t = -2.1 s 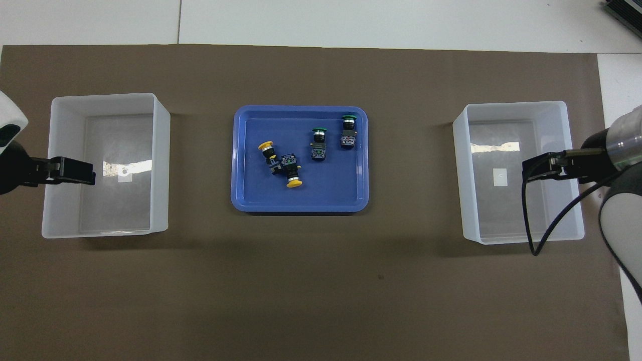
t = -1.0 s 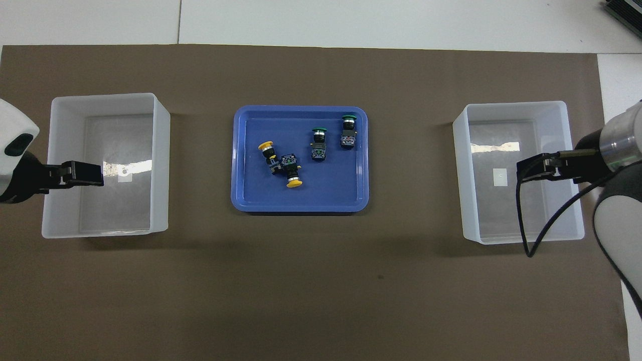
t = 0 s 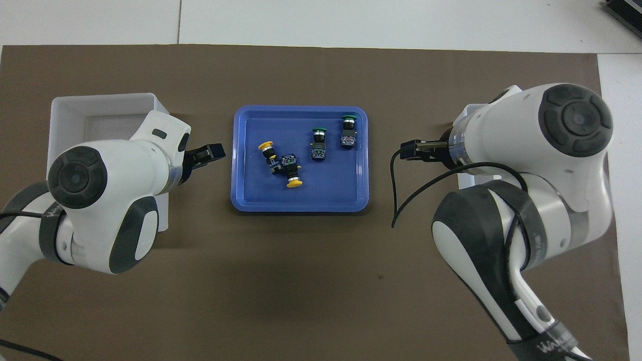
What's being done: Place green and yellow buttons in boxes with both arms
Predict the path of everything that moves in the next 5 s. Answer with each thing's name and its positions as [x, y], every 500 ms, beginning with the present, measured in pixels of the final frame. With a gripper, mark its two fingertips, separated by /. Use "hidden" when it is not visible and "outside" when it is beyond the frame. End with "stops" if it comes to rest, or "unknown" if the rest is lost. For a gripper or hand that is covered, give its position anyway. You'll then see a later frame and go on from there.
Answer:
yellow push button: [270, 156] [270, 156] [270, 156] [270, 156] [270, 156] [270, 156] [270, 155] [268, 148] [243, 146] [205, 152] [155, 160]
green push button: [349, 131] [349, 131] [349, 131] [349, 131] hidden hidden hidden [427, 124] [505, 151] [524, 163] [517, 163]
robot's left gripper: [215, 153]/[179, 167] [226, 131]/[194, 152] [254, 126]/[226, 148] [271, 131]/[247, 154] [277, 140]/[256, 159] [278, 141]/[258, 159] [273, 146]/[264, 154] [269, 137]/[260, 145] [245, 134]/[235, 141] [211, 138]/[198, 144] [163, 148]/[148, 150]
robot's right gripper: [455, 157]/[411, 155] [402, 143]/[363, 141] [372, 134]/[342, 133] [364, 130]/[339, 129] [360, 130]/[335, 129] [356, 134]/[337, 134] [360, 124]/[345, 123] [435, 129]/[418, 127] [515, 154]/[498, 153] [538, 167]/[522, 166] [528, 166]/[510, 165]

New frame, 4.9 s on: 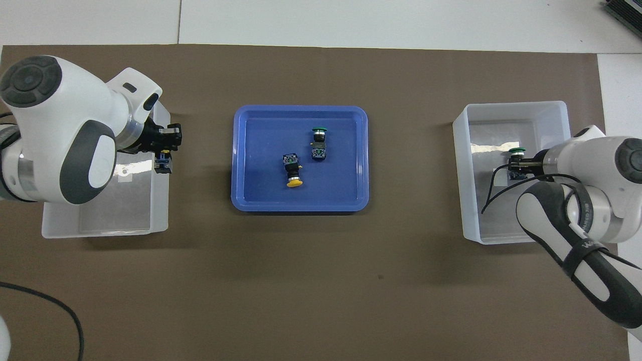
yellow push button: [162, 158] [127, 164] [123, 171] [136, 172] [137, 172] [137, 172] [137, 172] hidden hidden [137, 172] [137, 172]
green push button: [319, 144] [319, 144] [319, 144] [319, 144] [319, 144] hidden hidden hidden [390, 116] [442, 123] [493, 140]
robot's left gripper: [172, 145]/[158, 148] [140, 151]/[126, 152] [134, 160]/[121, 161] [143, 163]/[126, 165] [136, 162]/[111, 164] [143, 141]/[120, 143] [206, 129]/[185, 134] [220, 133]/[201, 138] [260, 133]/[244, 142] [286, 150]/[269, 158] [303, 176]/[286, 181]
robot's right gripper: [526, 167]/[511, 166] [548, 154]/[510, 151] [531, 125]/[487, 125] [441, 130]/[402, 130] [372, 131]/[334, 129] [338, 132]/[302, 131] [333, 139]/[301, 139] [326, 147]/[311, 147] [364, 124]/[348, 122] [456, 128]/[439, 126] [505, 147]/[488, 146]

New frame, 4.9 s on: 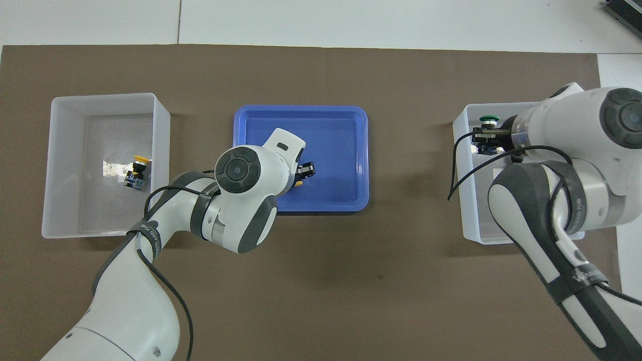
yellow push button: [292, 170] [295, 172] [283, 157] [199, 127] [112, 130] [100, 153] [101, 168] [107, 173] stops
green push button: [488, 135] [516, 156] [499, 164] stops
robot's left gripper: [303, 173]/[286, 178] [300, 177]/[286, 181] [287, 160]/[273, 165] [213, 129]/[196, 136] [97, 141]/[79, 145] [98, 162]/[82, 165] [108, 177]/[93, 179] [111, 180]/[95, 182] [99, 170]/[75, 173] [77, 159]/[47, 162] [93, 155]/[56, 155]
robot's right gripper: [496, 142]/[479, 141] [525, 162]/[509, 163] [506, 168]/[492, 169] [516, 167]/[485, 169] [540, 153]/[502, 155] [583, 140]/[537, 141] [621, 147]/[569, 148] [621, 164]/[568, 165] [594, 168]/[542, 172] [586, 172]/[533, 172] [585, 171]/[533, 171]

